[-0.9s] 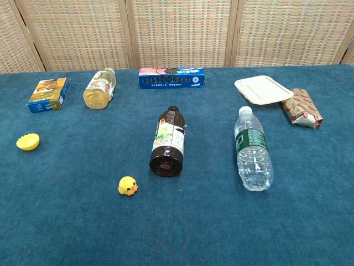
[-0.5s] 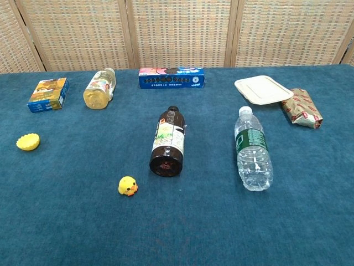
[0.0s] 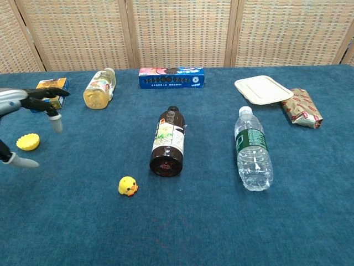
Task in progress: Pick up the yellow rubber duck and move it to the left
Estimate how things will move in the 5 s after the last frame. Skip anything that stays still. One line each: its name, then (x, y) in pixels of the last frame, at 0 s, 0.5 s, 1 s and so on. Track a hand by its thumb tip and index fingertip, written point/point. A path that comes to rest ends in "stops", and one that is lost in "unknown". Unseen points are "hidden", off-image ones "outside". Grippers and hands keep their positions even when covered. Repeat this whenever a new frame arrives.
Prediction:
yellow rubber duck: (128, 186) (128, 186) (128, 186) (130, 185) (110, 154) (39, 128) (14, 129) (24, 132) (24, 137) (27, 140) (27, 140)
five-fingered robot hand: (37, 165)/(59, 131) (104, 181)/(118, 157) (121, 191)/(133, 168) (125, 195)/(136, 176) (106, 164)/(114, 146) (38, 136)/(43, 121) (13, 136)/(17, 123) (23, 139)/(27, 125) (23, 144)/(26, 131) (22, 147)/(34, 105) outside

